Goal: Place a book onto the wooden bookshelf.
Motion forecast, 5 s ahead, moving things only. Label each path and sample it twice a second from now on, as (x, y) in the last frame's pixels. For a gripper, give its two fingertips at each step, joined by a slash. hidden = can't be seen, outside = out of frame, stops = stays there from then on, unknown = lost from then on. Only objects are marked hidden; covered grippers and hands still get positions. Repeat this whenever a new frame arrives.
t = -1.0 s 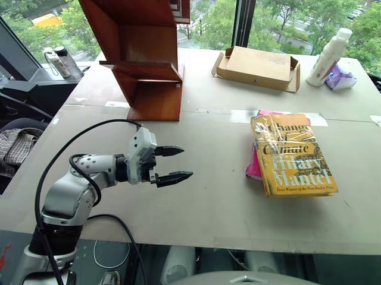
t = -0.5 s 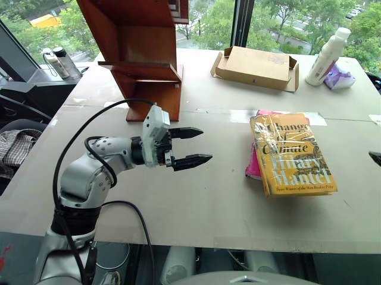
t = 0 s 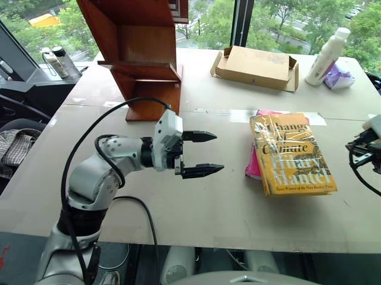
yellow hardcover book: (289, 153) (287, 153) (275, 151) (271, 151) (268, 150) (273, 151) (270, 150) (241, 126) (212, 46) (169, 20) (143, 47)
left gripper: (217, 137)/(224, 166) (218, 141)/(224, 173) (214, 142)/(221, 172) (205, 143)/(216, 161) (228, 141)/(234, 138) (249, 152)/(255, 140) (246, 149)/(249, 144) (218, 128)/(222, 122) (190, 59)/(193, 49) (162, 25)/(162, 9) (143, 45)/(143, 26)
right gripper: (353, 141)/(345, 146) (323, 148)/(316, 153) (305, 148)/(300, 155) (321, 151)/(312, 161) (361, 166)/(338, 198) (374, 176)/(344, 206) (367, 172)/(336, 205) (350, 140)/(329, 176) (350, 101)/(336, 132) (335, 94)/(321, 123) (341, 89)/(326, 121)

